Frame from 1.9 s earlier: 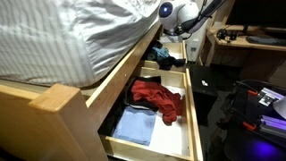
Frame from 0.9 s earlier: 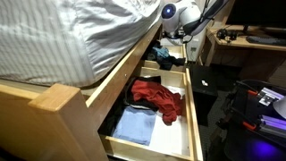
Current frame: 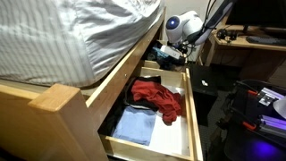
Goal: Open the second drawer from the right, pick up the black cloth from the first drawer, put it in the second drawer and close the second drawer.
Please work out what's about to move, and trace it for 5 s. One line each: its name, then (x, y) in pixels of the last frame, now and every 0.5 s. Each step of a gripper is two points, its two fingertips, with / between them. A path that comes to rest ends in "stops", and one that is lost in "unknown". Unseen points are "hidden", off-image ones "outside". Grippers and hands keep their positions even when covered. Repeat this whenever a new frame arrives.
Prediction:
gripper: (182, 53)/(172, 49) (180, 50)/(171, 44) (186, 40)/(181, 31) (180, 50)/(176, 41) (179, 49)/(176, 40) (178, 52)/(176, 43) (172, 56)/(170, 48) (172, 60)/(171, 53) (173, 62)/(172, 55) (177, 62)/(177, 57) (179, 60)/(178, 59)

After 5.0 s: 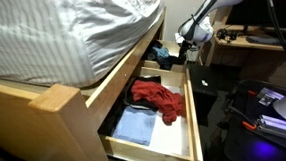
black cloth: (170, 62) (169, 58) stops
gripper: (179, 60)/(178, 59) (175, 50)/(175, 50) (171, 43)/(171, 42) (166, 31)/(166, 31) (169, 25)/(169, 24) (168, 27)/(169, 23) (178, 27)/(178, 20) (185, 42)/(185, 32) (204, 57)/(206, 46) (209, 56)/(212, 46) (214, 47)/(220, 36)

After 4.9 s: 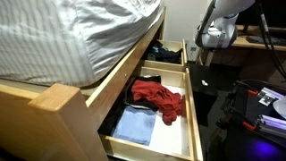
black cloth: (169, 56) (169, 56) (169, 56) (169, 56) (169, 56) (169, 56) (165, 55) (161, 55) (159, 55) (157, 55) hidden
light wooden drawer: (165, 55) (165, 55) (165, 55) (165, 55) (165, 55) (165, 55) (161, 55) (157, 55) (155, 55) (153, 54) hidden
gripper: (212, 49)/(218, 39) (215, 32)/(223, 23) (205, 26)/(212, 20) (199, 45)/(205, 43) (196, 51)/(201, 49) (186, 60)/(190, 58) (181, 62)/(184, 59) (177, 60)/(178, 58) (175, 61)/(175, 59) (174, 61)/(174, 59) (160, 69)/(160, 66)

